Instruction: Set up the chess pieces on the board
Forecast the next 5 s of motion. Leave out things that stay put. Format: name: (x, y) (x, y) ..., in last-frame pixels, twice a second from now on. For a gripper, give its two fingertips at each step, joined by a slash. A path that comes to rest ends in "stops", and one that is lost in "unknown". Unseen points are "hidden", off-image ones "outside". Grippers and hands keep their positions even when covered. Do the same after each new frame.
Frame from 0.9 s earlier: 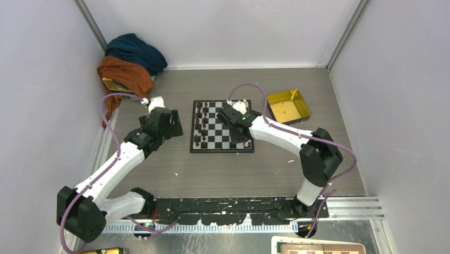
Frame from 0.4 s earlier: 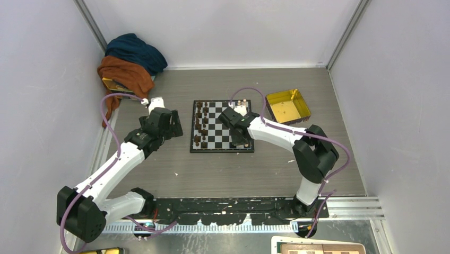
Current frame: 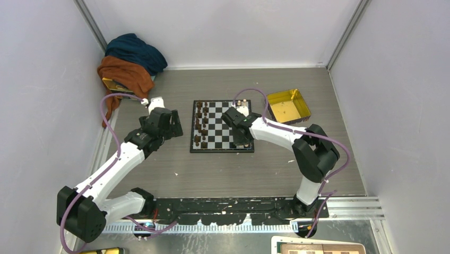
robot's right gripper: (240, 144)/(242, 143) (240, 143)/(241, 143) (239, 143)/(243, 142) (225, 126)/(230, 125) (207, 125)/(213, 123) (197, 127)/(203, 124) (197, 129)/(203, 126) (196, 129)/(201, 127) stops

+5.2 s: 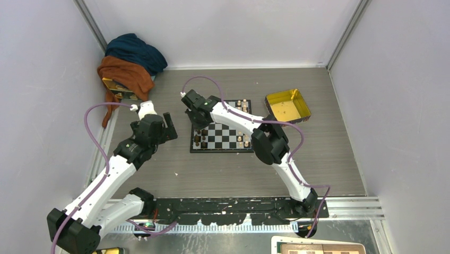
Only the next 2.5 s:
robot's left gripper: (151, 134)/(172, 128) (151, 135)/(172, 129) (151, 135)/(172, 129) (151, 135)/(172, 129) (150, 131)/(171, 125) (151, 116)/(174, 113)
robot's right gripper: (197, 130)/(198, 129) (196, 131)/(198, 130) (195, 131)/(198, 130) (194, 132)/(199, 130) (198, 115)/(203, 112) (261, 98)/(280, 98)

